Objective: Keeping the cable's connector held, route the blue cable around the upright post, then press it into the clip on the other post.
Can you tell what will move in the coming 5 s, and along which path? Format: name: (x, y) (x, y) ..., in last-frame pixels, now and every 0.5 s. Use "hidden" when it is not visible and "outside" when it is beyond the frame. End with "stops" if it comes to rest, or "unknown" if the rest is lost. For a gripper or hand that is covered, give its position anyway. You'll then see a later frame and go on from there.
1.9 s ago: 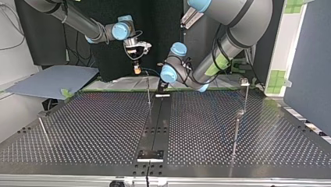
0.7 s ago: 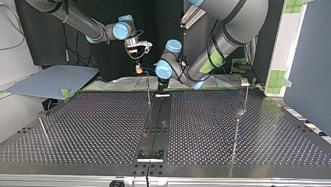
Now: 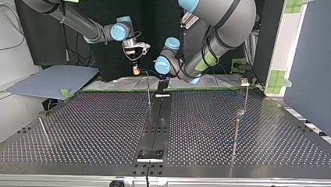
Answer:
thin blue cable: (209, 100) (208, 100) (206, 99) (205, 99) (204, 99) (202, 99) (202, 99) stops
robot's left gripper: (159, 80) (159, 83) (158, 84) (157, 84) (155, 83) (157, 86) (158, 93) (159, 89) (160, 91) (162, 93) (161, 94)
robot's right gripper: (137, 70) (134, 73) (129, 75) (127, 78) (123, 80) (120, 82) (117, 85) (117, 85) (115, 85) (113, 88) (113, 89)

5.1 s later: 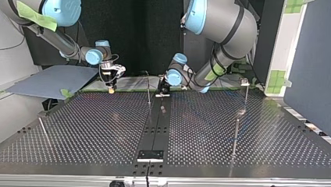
robot's left gripper: (161, 94) (159, 90) (155, 88) (156, 83) (155, 80) (151, 78) (150, 78) (150, 78) (151, 79) (157, 84) (165, 84)

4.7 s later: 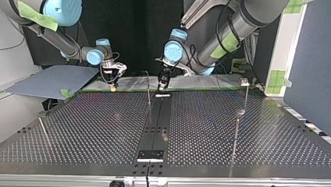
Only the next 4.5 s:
robot's left gripper: (160, 86) (168, 81) (174, 72) (182, 62) (187, 56) stops

